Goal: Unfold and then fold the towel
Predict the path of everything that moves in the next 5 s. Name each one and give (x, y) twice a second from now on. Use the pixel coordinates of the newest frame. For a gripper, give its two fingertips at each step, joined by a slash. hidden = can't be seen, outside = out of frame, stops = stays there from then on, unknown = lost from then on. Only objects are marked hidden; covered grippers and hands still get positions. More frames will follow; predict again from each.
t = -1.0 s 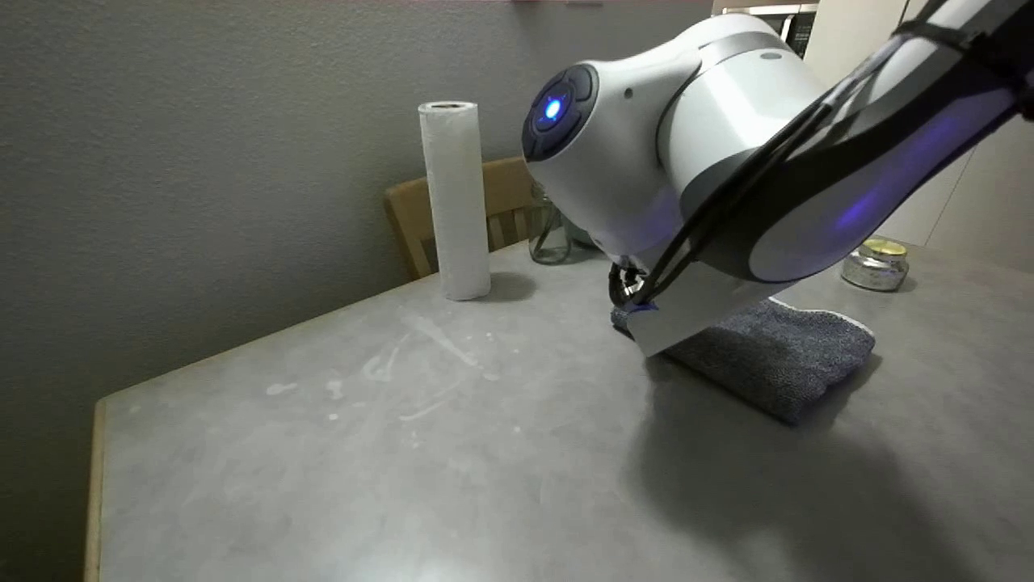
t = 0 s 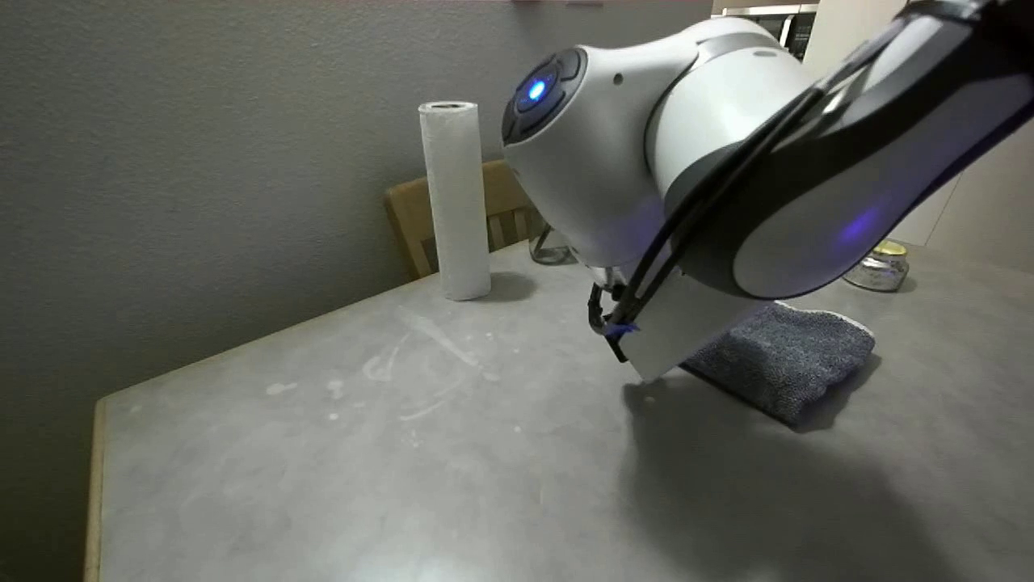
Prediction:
blue-gray towel: (748, 344) (748, 344) (748, 344) (748, 344) (748, 344) (728, 348) (694, 354) (671, 360) (646, 362) (620, 352) (617, 340)
gripper: (713, 314)/(651, 356) (686, 327)/(635, 372) (696, 325)/(646, 373) (716, 325)/(671, 372) (711, 346)/(692, 367) (691, 355)/(684, 362) (648, 364)/(641, 372) (628, 377)/(621, 385) (607, 375)/(600, 383) (583, 353)/(575, 362) (603, 314)/(595, 323)

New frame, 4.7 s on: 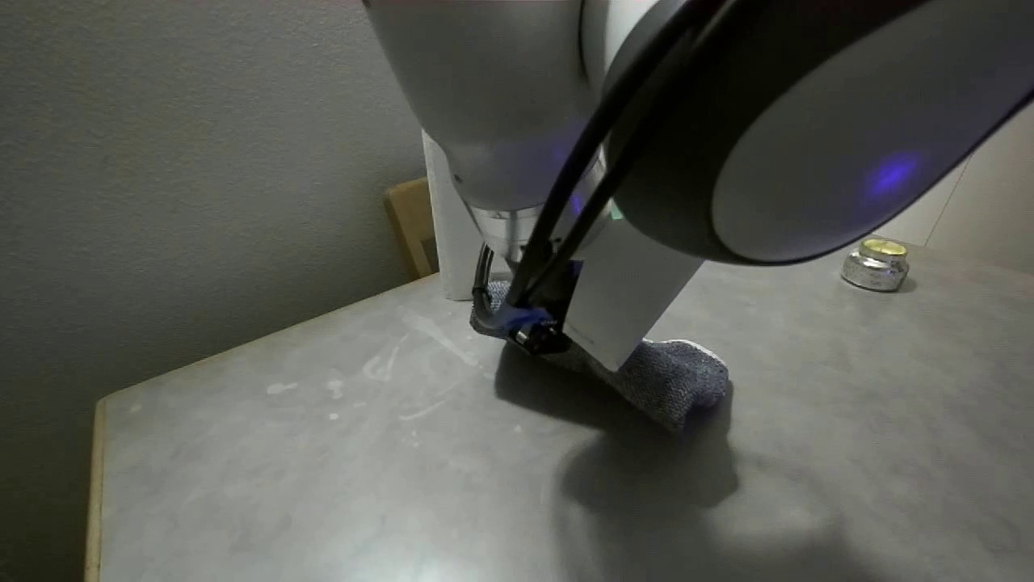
blue-gray towel: (609, 344) (623, 337) (638, 329) (644, 333) (645, 325) (658, 316) (672, 310) (658, 316) (644, 320) (639, 321) (649, 315)
gripper: (587, 334)/(579, 343) (621, 301)/(614, 310) (649, 293)/(642, 302) (655, 302)/(647, 310) (656, 298)/(648, 306) (676, 290)/(670, 296) (697, 292)/(691, 297) (689, 304)/(660, 325) (671, 305)/(628, 337) (667, 301)/(623, 336) (684, 279)/(638, 318)

